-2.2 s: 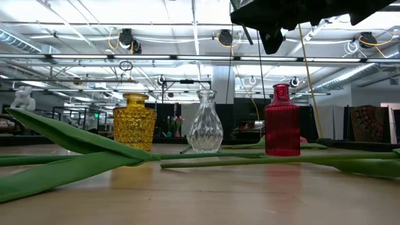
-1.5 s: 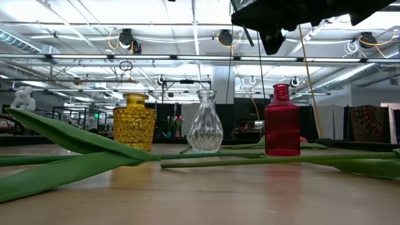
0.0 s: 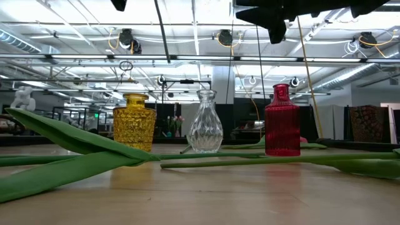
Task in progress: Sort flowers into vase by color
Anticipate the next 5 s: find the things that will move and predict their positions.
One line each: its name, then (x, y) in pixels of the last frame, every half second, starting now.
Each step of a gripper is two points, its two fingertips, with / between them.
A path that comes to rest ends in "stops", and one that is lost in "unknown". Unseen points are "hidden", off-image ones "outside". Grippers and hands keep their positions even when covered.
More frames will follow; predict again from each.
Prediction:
tulip with green stem and leaves: (161, 26) (160, 24) (153, 27) (138, 34) (126, 39) (126, 41) (125, 46) (124, 52) (116, 54) (112, 52) (111, 53)
yellow glass vase: (134, 125) (134, 125) (134, 125) (134, 125) (134, 125) (134, 125) (134, 125) (134, 125) (126, 126) stops
robot's left gripper: outside outside outside outside (120, 0)/outside (120, 3)/(120, 3) (126, 18)/(126, 18) (124, 36)/(124, 35) (121, 41)/(118, 37) (104, 74)/(99, 72) (100, 66)/(97, 61)
robot's right gripper: (235, 2)/(235, 15) (237, 11)/(237, 24) (237, 21)/(238, 31) (234, 29)/(236, 37) (231, 21)/(234, 30) (232, 20)/(234, 30) (232, 23)/(235, 33) (232, 24)/(235, 33) (232, 26)/(235, 35) (235, 39)/(238, 46) (250, 85)/(256, 89)

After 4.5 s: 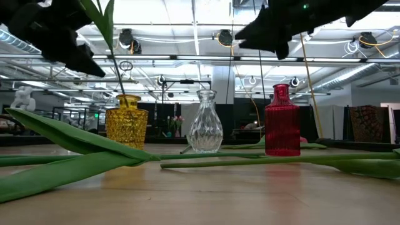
robot's left gripper: (104, 74)/(99, 72) (100, 66)/(97, 61) (100, 51)/(101, 47) (101, 49)/(102, 45) (101, 49)/(102, 45) (101, 49)/(102, 45) (101, 49)/(102, 45) (101, 49)/(102, 45) (105, 43)/(105, 38) (106, 46)/(107, 42) (107, 49)/(108, 45)
robot's right gripper: (235, 39)/(238, 46) (250, 85)/(256, 89) (256, 112)/(266, 118) (246, 132)/(256, 138) (251, 141)/(261, 145) (253, 143)/(263, 147) (251, 144)/(260, 147) (244, 134)/(246, 136) (242, 113)/(244, 113) (253, 132)/(251, 131) (259, 149)/(256, 147)

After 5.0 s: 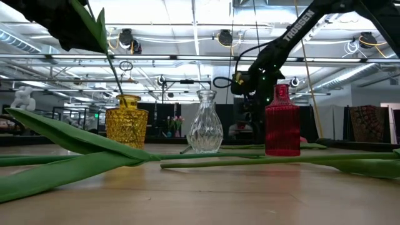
red tulip: (265, 145) (265, 145) (265, 145) (265, 145) (264, 124) (260, 87) (250, 66) (236, 56) (228, 38) (217, 32) (211, 26)
robot's left gripper: (107, 49)/(108, 45) (107, 49)/(108, 45) (107, 49)/(108, 45) (107, 49)/(107, 45) (109, 47)/(109, 43) (130, 19)/(129, 11) (126, 3)/outside outside outside outside outside
robot's right gripper: (259, 149)/(256, 147) (254, 144)/(251, 141) (257, 150)/(253, 148) (254, 149)/(253, 149) (253, 122)/(253, 122) (245, 74)/(245, 74) (239, 59)/(239, 59) (225, 47)/(225, 47) (208, 8)/(208, 8) outside outside

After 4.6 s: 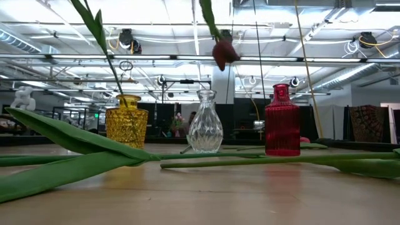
red tulip: (214, 31) (211, 25) (207, 19) hidden hidden hidden hidden hidden hidden hidden hidden

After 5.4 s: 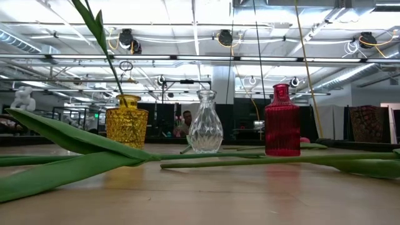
red tulip: hidden (188, 12) (182, 20) (175, 29) (170, 36) (170, 39) (170, 43) (169, 44) (172, 51) (179, 59) (181, 56)
robot's right gripper: outside outside outside (172, 10)/(172, 10) (165, 24)/(165, 24) (163, 31)/(163, 31) (160, 38)/(160, 39) (155, 30)/(156, 39) (156, 30)/(160, 49) (173, 56)/(175, 68) (185, 54)/(187, 60)

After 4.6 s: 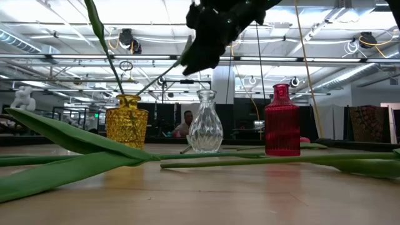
red tulip: (181, 61) (181, 54) (174, 46) (175, 51) (174, 52) (173, 52) (173, 52) (173, 52) (173, 50) (172, 48) (166, 42)
robot's left gripper: outside outside outside outside outside outside (176, 15)/(178, 11) (173, 38)/(175, 31) (172, 53)/(174, 47) (174, 48)/(174, 48) (166, 37)/(166, 36)
robot's right gripper: (181, 64)/(184, 74) (184, 51)/(186, 59) (167, 32)/(170, 42) (186, 62)/(189, 64) (184, 46)/(182, 56) (180, 44)/(179, 53) (181, 45)/(179, 53) (180, 44)/(178, 53) (176, 40)/(175, 49) (176, 39)/(176, 50) (181, 48)/(182, 58)

